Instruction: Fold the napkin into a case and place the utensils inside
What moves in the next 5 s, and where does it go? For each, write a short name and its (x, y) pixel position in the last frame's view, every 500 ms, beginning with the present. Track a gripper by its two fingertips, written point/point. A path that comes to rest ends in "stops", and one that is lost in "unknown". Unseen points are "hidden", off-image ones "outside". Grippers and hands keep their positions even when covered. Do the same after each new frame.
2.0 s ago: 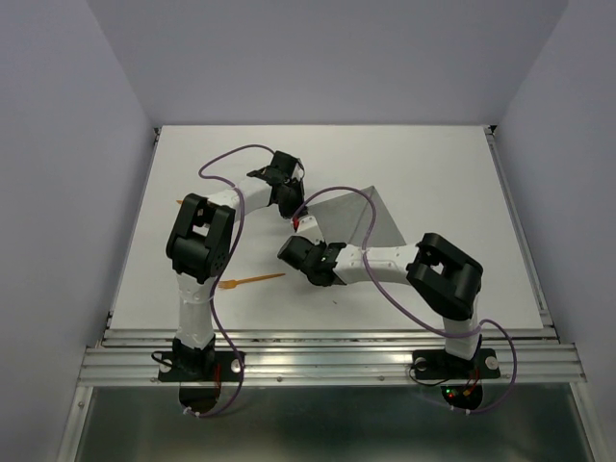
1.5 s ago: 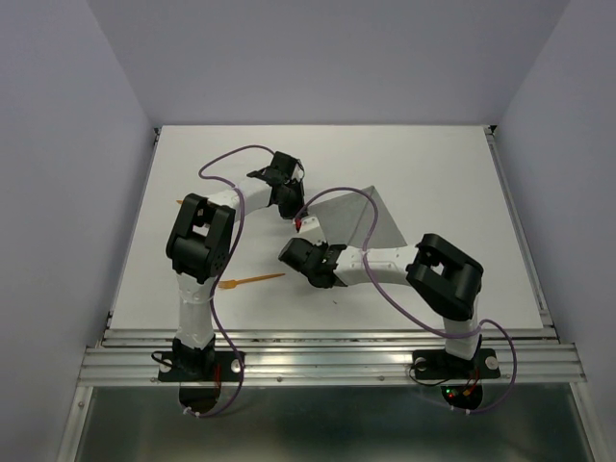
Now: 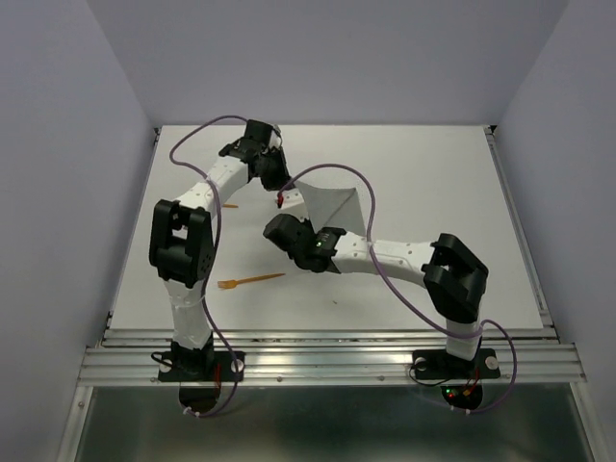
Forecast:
gray cloth napkin: (330, 218) (282, 206) (258, 199) (244, 195) (234, 193) (227, 195) (267, 210) (303, 227) (313, 234) (321, 241) (325, 245)
robot's left gripper: (293, 187)/(293, 187) (255, 159)/(255, 159) (231, 148)/(231, 148) (217, 141)/(217, 141) (217, 145)/(217, 145) (203, 138)/(203, 138) (282, 156)/(282, 156) (345, 197)/(345, 197) (356, 200)/(356, 200) (364, 205)/(370, 205) (359, 181)/(371, 180)
robot's right gripper: (299, 239)/(299, 239) (265, 212)/(265, 212) (242, 205)/(242, 205) (221, 207)/(221, 207) (223, 213)/(223, 213) (203, 213)/(203, 213) (291, 222)/(291, 222) (339, 253)/(339, 253) (351, 258)/(351, 258) (359, 272)/(360, 273) (373, 271)/(384, 274)

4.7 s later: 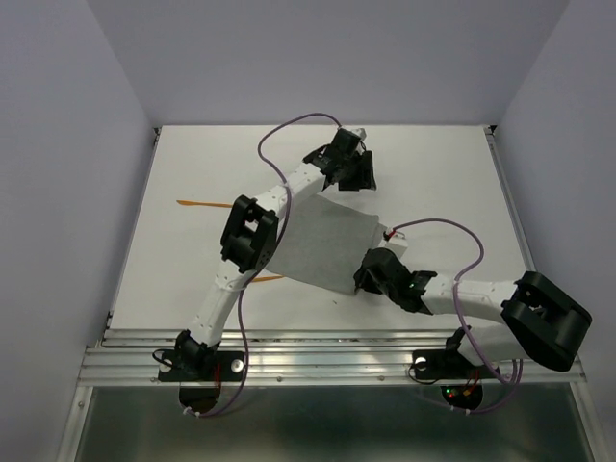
robot's left gripper: (361, 189)/(376, 188) (354, 169)/(355, 168) (320, 181)/(320, 181) (315, 199)/(315, 199) (312, 195)/(312, 195) (311, 193)/(311, 193) (312, 200)/(312, 200) stops
robot's right gripper: (356, 275)/(365, 277) (381, 254)/(391, 258) (377, 244)/(386, 246) (378, 244)/(389, 247) (380, 243)/(391, 246) (376, 226)/(386, 230) (375, 228)/(386, 232) (364, 209)/(376, 211) (358, 217)/(369, 217) (368, 217)/(368, 217) (375, 218)/(375, 218)

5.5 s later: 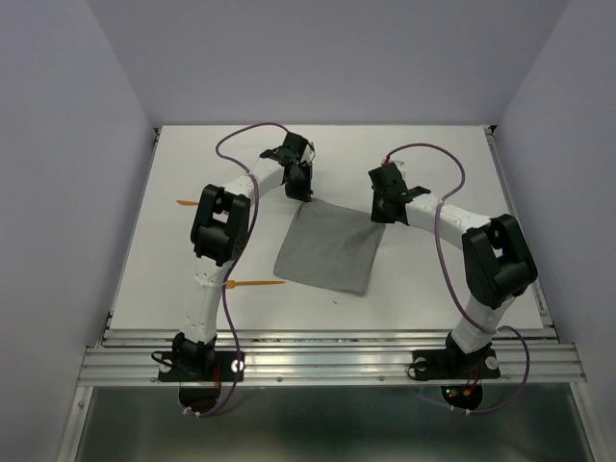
robot's right gripper: (382, 216)/(382, 216) (387, 215)/(387, 215) (385, 214)/(385, 214) (388, 215)/(399, 218) (378, 222)/(385, 224) (378, 222)/(380, 223) (379, 212)/(386, 214) (381, 212)/(386, 214) (386, 208)/(392, 211) (381, 215)/(382, 215) (387, 205)/(387, 205)

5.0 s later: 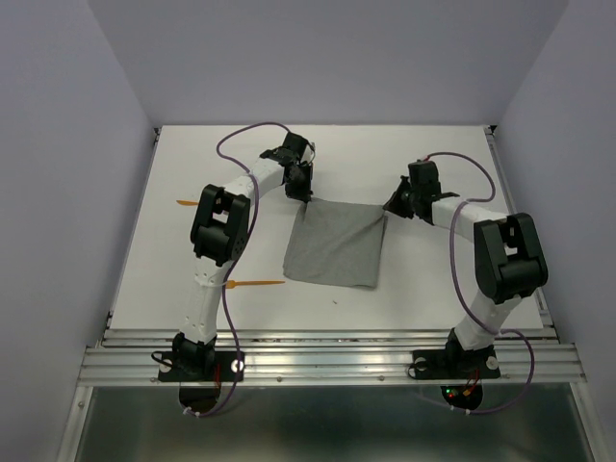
robot's left gripper: (309, 201)/(309, 201) (309, 201)/(309, 201) (301, 208)/(301, 208) (297, 210)/(297, 210) (294, 209)/(294, 209) (291, 194)/(302, 192) (293, 214)/(303, 212) (292, 215)/(299, 214) (296, 215)/(296, 215) (295, 205)/(295, 205) (293, 212)/(293, 212)
robot's right gripper: (387, 207)/(387, 207) (390, 208)/(391, 209) (389, 197)/(397, 200) (372, 243)/(373, 244) (376, 234)/(378, 234) (377, 226)/(383, 228) (378, 228)/(384, 230) (379, 229)/(385, 231) (379, 229)/(385, 230) (375, 224)/(382, 225) (361, 204)/(370, 206)

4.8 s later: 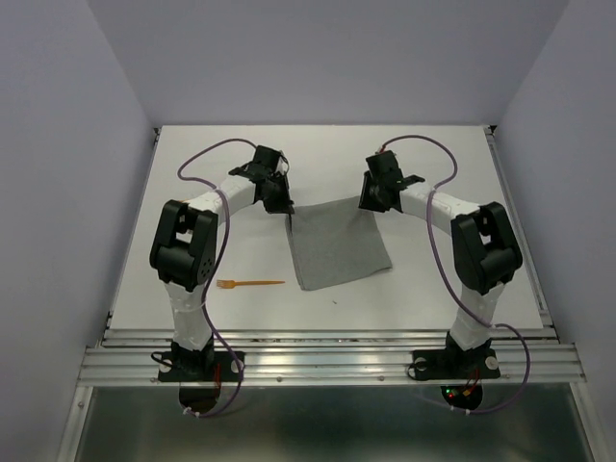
gray cloth napkin: (337, 243) (337, 242) (338, 240) (340, 240) (342, 238) (347, 231) (352, 227) (357, 224) (363, 221) stops
robot's left gripper: (293, 211)/(293, 211) (294, 209)/(294, 209) (295, 209)/(295, 209) (295, 210)/(295, 210) (297, 207)/(297, 207) (307, 195)/(307, 195) (316, 194)/(316, 194) (327, 183)/(327, 183) (324, 186)/(348, 183) (314, 180)/(337, 177) (313, 186)/(335, 183)
robot's right gripper: (363, 205)/(369, 206) (361, 202)/(369, 203) (362, 199)/(370, 200) (364, 199)/(371, 199) (369, 198)/(369, 198) (380, 188)/(380, 188) (391, 197)/(391, 197) (399, 189)/(399, 189) (412, 206)/(423, 210) (413, 214)/(430, 223) (412, 208)/(419, 213)

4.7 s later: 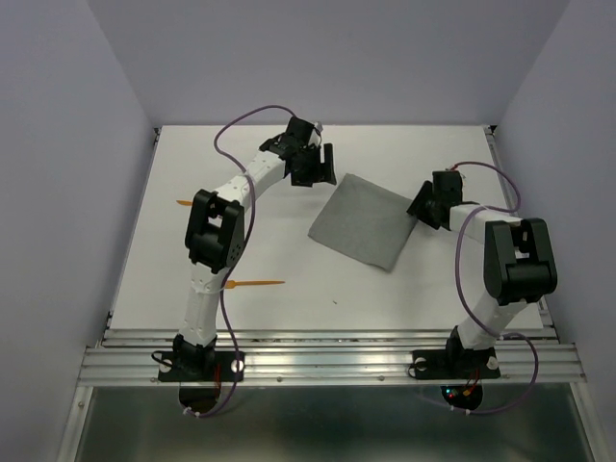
gray cloth napkin: (365, 222) (365, 221) (364, 220) (364, 219) (360, 217) (360, 210) (361, 207) (361, 207) (360, 209) (358, 213) (354, 225)
robot's left gripper: (313, 185)/(335, 182) (312, 188)/(334, 186) (310, 193)/(331, 191) (309, 193)/(331, 191) (307, 199)/(328, 197) (290, 210)/(312, 205) (277, 201)/(295, 194) (242, 197)/(260, 187) (240, 204)/(258, 194) (243, 212)/(262, 201) (276, 223)/(296, 212)
robot's right gripper: (411, 210)/(424, 218) (415, 209)/(415, 209) (409, 202)/(416, 205) (410, 198)/(423, 205) (406, 196)/(406, 196) (386, 171)/(398, 173) (366, 173)/(384, 174) (312, 182)/(329, 179) (318, 189)/(324, 188) (314, 202)/(314, 202) (308, 229)/(308, 229)

